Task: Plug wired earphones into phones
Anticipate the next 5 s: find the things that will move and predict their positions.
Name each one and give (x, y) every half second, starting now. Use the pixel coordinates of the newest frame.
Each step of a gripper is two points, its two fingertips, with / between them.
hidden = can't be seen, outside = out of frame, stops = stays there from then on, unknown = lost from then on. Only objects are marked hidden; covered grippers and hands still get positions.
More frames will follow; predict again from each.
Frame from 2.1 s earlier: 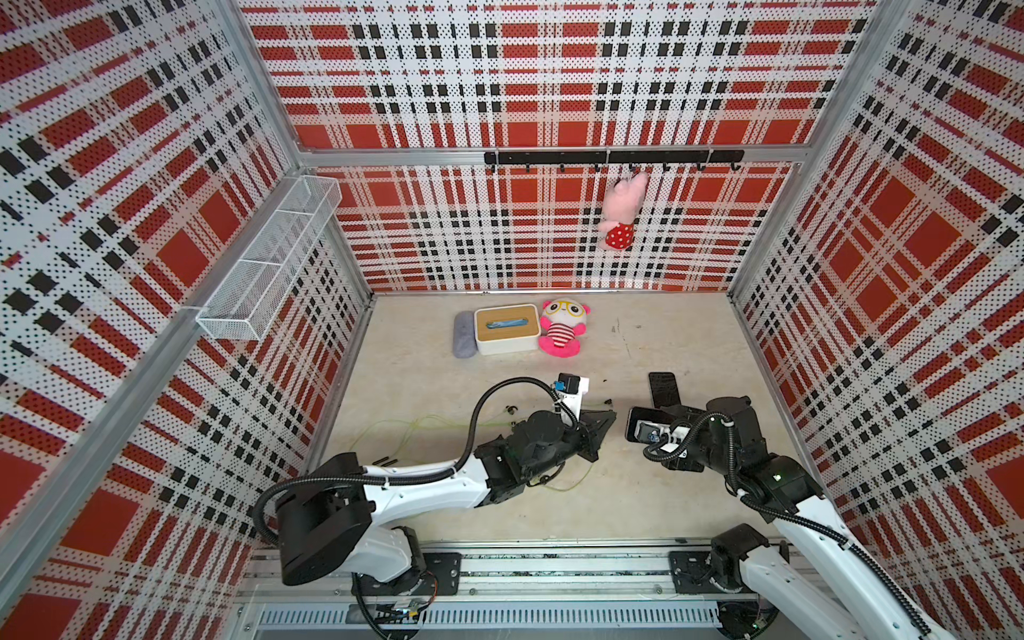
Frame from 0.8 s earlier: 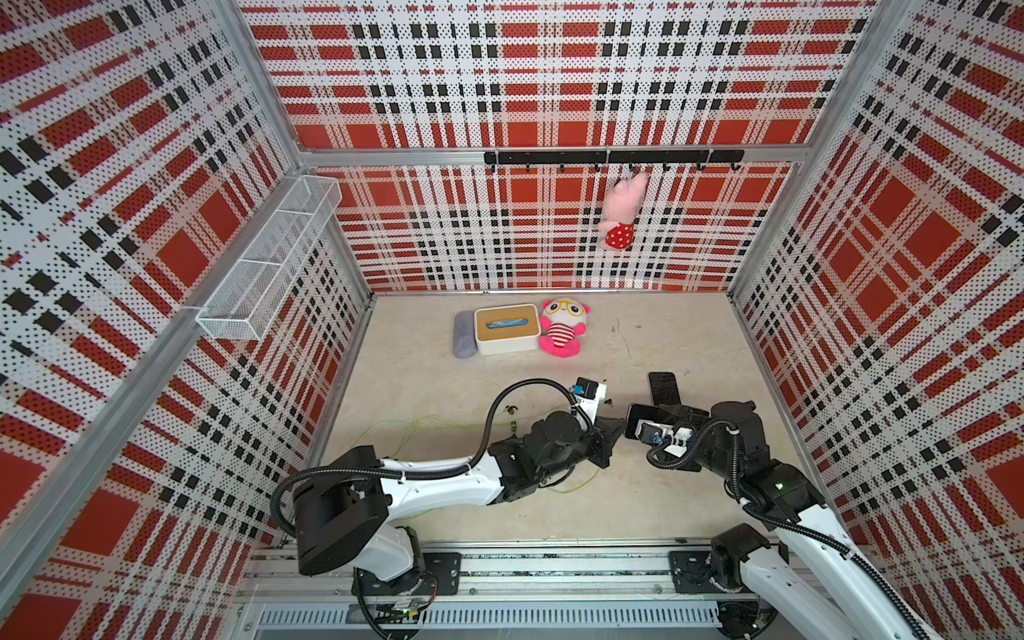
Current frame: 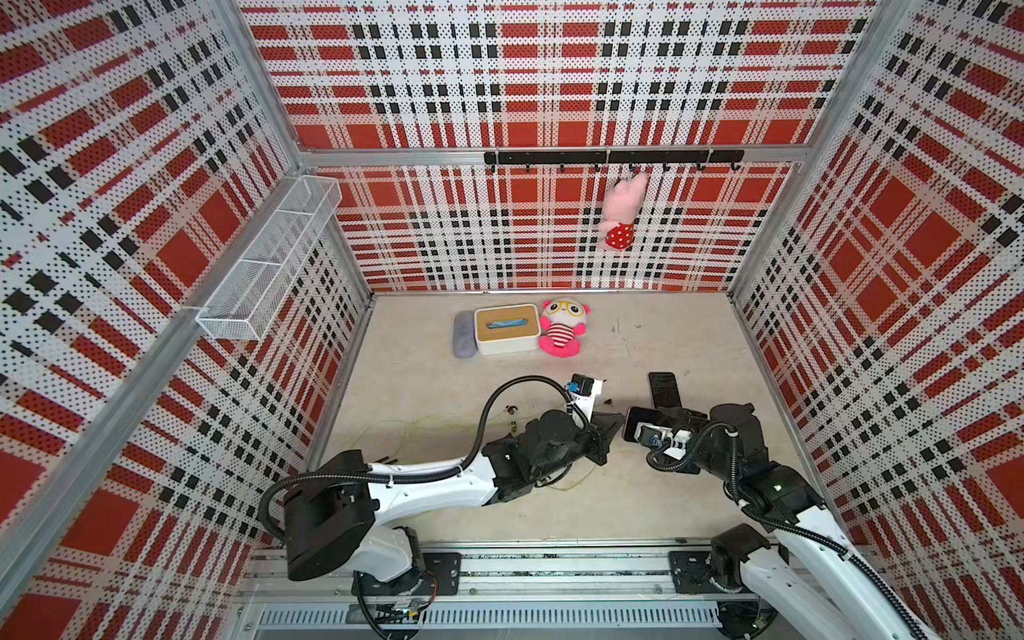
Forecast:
robot's left gripper: (619, 418)/(622, 419) (620, 421)/(623, 422) (618, 421)/(621, 422) (617, 425)/(620, 426) (613, 422)/(616, 424) (616, 425)/(618, 426) (616, 425)/(619, 426) (617, 425)/(619, 427) (618, 425)/(621, 426) (621, 424)/(623, 425) (590, 414)/(608, 422)

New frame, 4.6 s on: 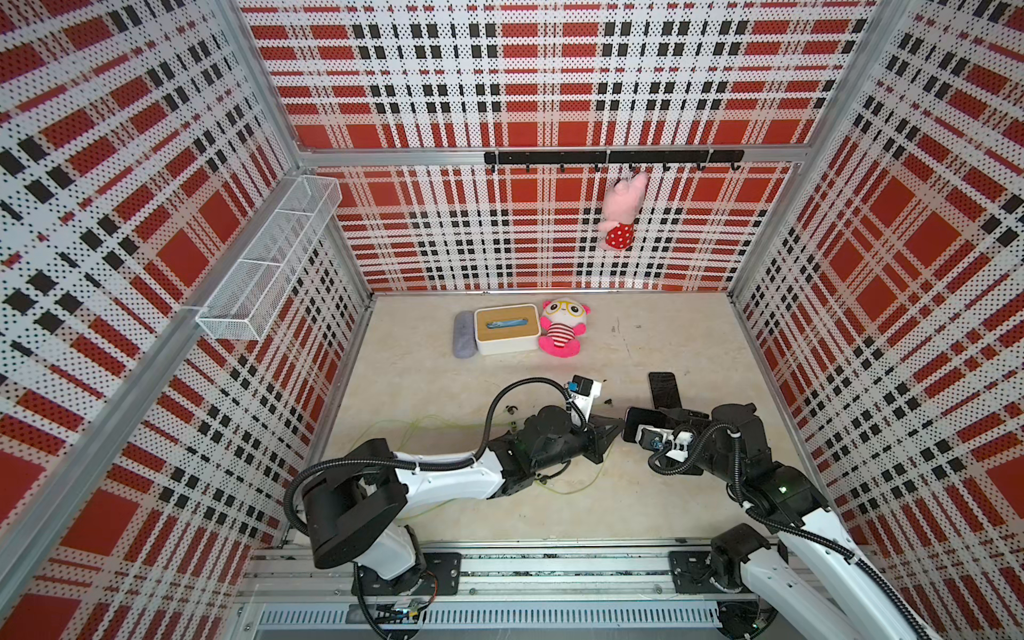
black smartphone: (661, 427) (661, 451) (663, 466) (666, 474) stops
green wired earphones: (480, 469) (486, 481) stops
robot's left gripper: (621, 424)/(624, 425) (577, 412)/(596, 421) (555, 410)/(575, 420) (550, 409)/(575, 421) (583, 363)/(602, 376) (602, 379)/(607, 391) (593, 388)/(596, 399) (594, 394)/(597, 403) (595, 401)/(599, 411) stops
robot's right gripper: (651, 445)/(660, 411) (657, 463)/(659, 428) (670, 492)/(669, 459) (668, 493)/(667, 449) (655, 365)/(699, 351) (675, 388)/(714, 402) (681, 390)/(716, 405) (681, 394)/(715, 408) stops

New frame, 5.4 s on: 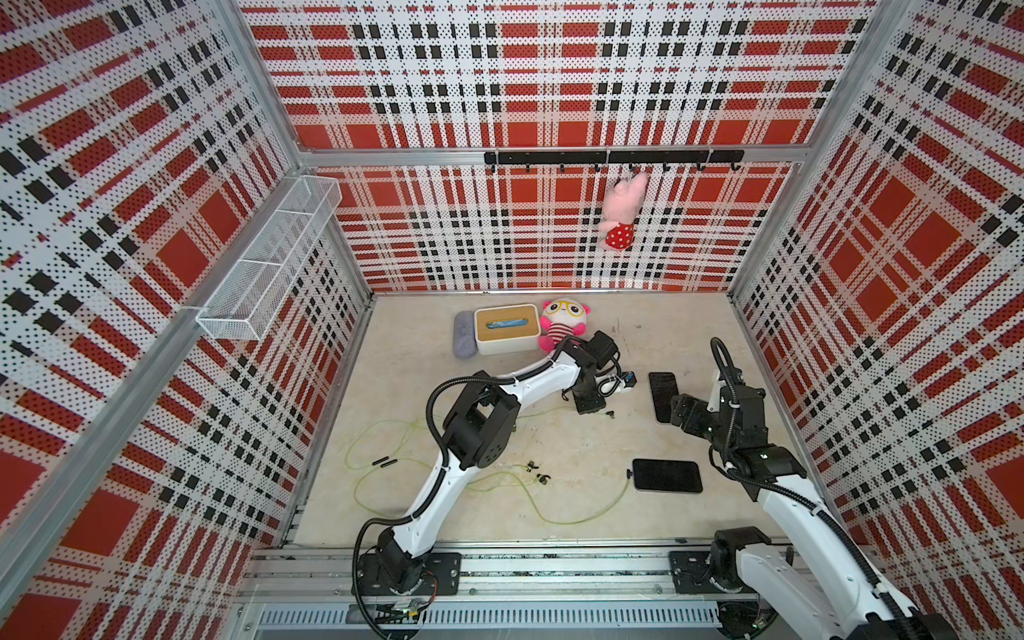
robot's right gripper: (675, 399)/(708, 410) (675, 399)/(708, 410) (675, 400)/(707, 410) (675, 400)/(708, 410) (680, 400)/(713, 411) (686, 396)/(719, 408) (689, 391)/(723, 404) (672, 395)/(702, 406) (614, 414)/(630, 420) (609, 402)/(616, 406) (610, 393)/(614, 395)

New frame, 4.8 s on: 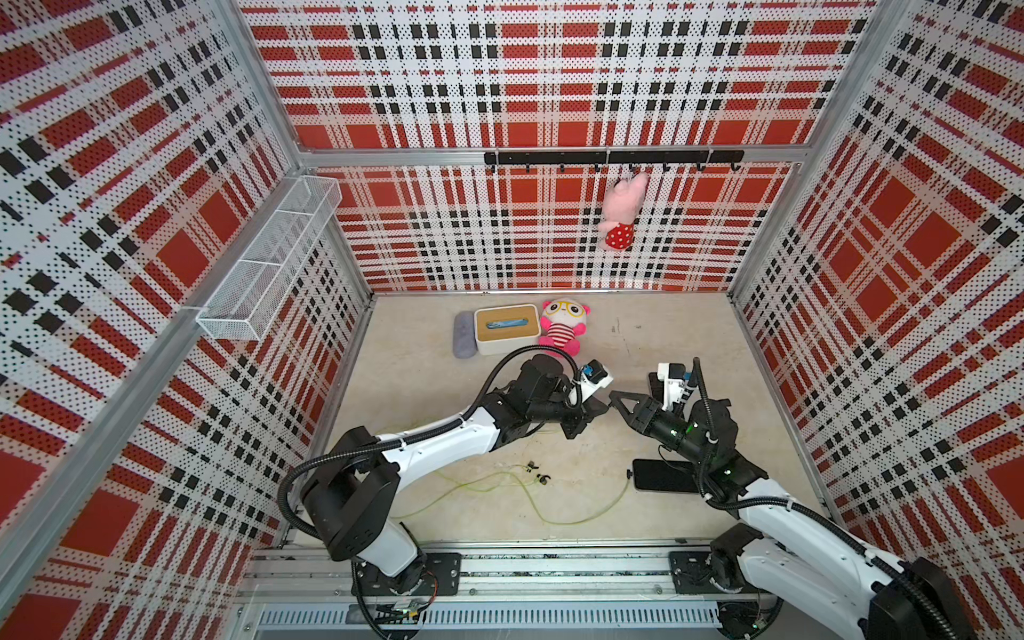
black smartphone: (666, 397) (666, 397) (666, 397) (666, 397) (666, 397) (666, 397) (666, 397) (666, 397) (658, 392) (644, 383) (643, 381)
robot's left gripper: (606, 409)/(607, 410) (607, 408)/(607, 408) (608, 408)/(609, 409) (607, 403)/(612, 419) (612, 415)/(614, 423) (615, 421)/(615, 423) (598, 404)/(599, 405) (589, 417)/(590, 418) (590, 417)/(591, 418) (588, 418)/(589, 419) (577, 407)/(578, 408)
robot's right gripper: (611, 394)/(614, 396) (610, 396)/(617, 399) (611, 399)/(612, 399) (614, 397)/(615, 396) (606, 407)/(607, 406) (602, 414)/(610, 397) (639, 368)/(677, 382) (659, 396)/(691, 420) (649, 390)/(679, 411) (596, 377)/(629, 385) (604, 384)/(621, 351)

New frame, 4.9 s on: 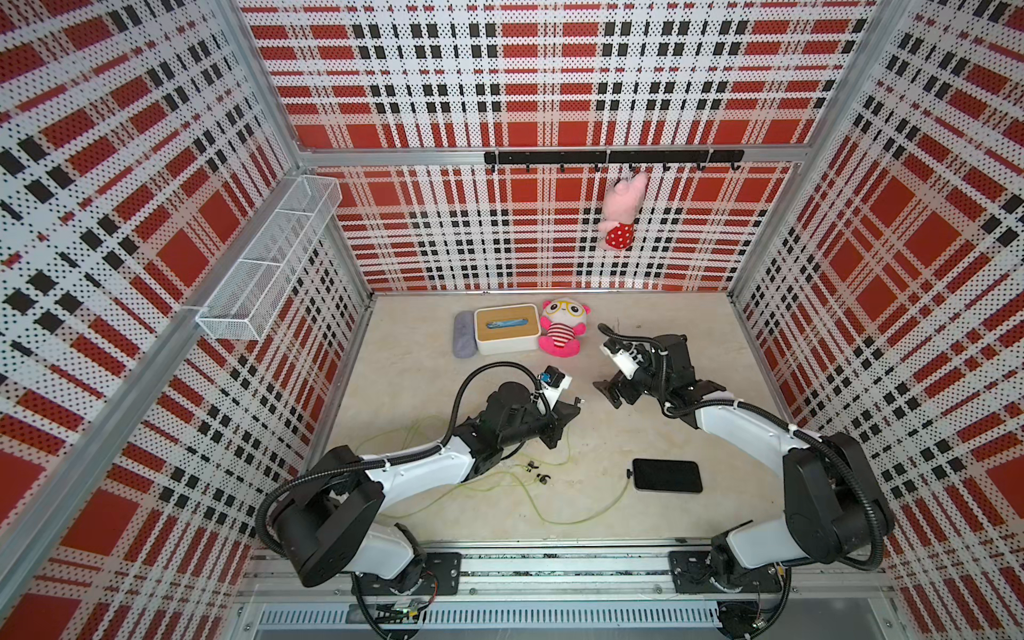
robot's left gripper: (578, 410)/(579, 411) (581, 410)/(582, 411) (592, 424)/(592, 425) (600, 437)/(601, 438) (598, 440)/(599, 441) (596, 443)/(596, 443) (590, 442)/(591, 443) (588, 441)/(589, 442) (586, 438)/(587, 439) (580, 417)/(580, 418) (605, 404)/(606, 404)
robot's right gripper: (596, 383)/(621, 355) (629, 384)/(633, 351) (642, 389)/(638, 356) (654, 397)/(647, 365) (654, 397)/(647, 369) (653, 399)/(648, 373) (648, 417)/(643, 386) (645, 414)/(642, 384) (643, 410)/(641, 385) (646, 412)/(646, 383) (646, 412)/(653, 379)

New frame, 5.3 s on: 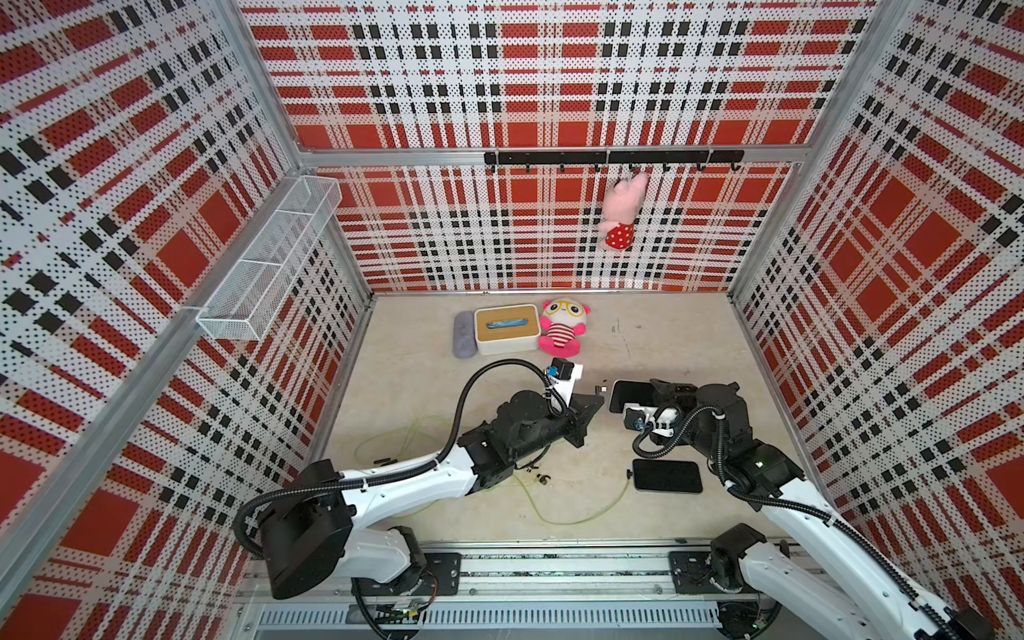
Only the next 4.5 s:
robot's left gripper: (601, 399)/(602, 400) (601, 401)/(602, 402) (600, 404)/(602, 404) (601, 405)/(602, 406) (602, 410)/(603, 410) (602, 417)/(603, 418) (602, 427)/(603, 428) (603, 432)/(604, 433) (609, 428)/(610, 429) (587, 425)/(588, 426)
robot's right gripper: (645, 413)/(653, 381) (642, 412)/(650, 380) (641, 411)/(648, 379) (641, 412)/(648, 380) (642, 415)/(649, 383) (645, 418)/(648, 387) (647, 424)/(646, 392) (648, 426)/(646, 395) (642, 432)/(638, 401) (649, 428)/(650, 396)

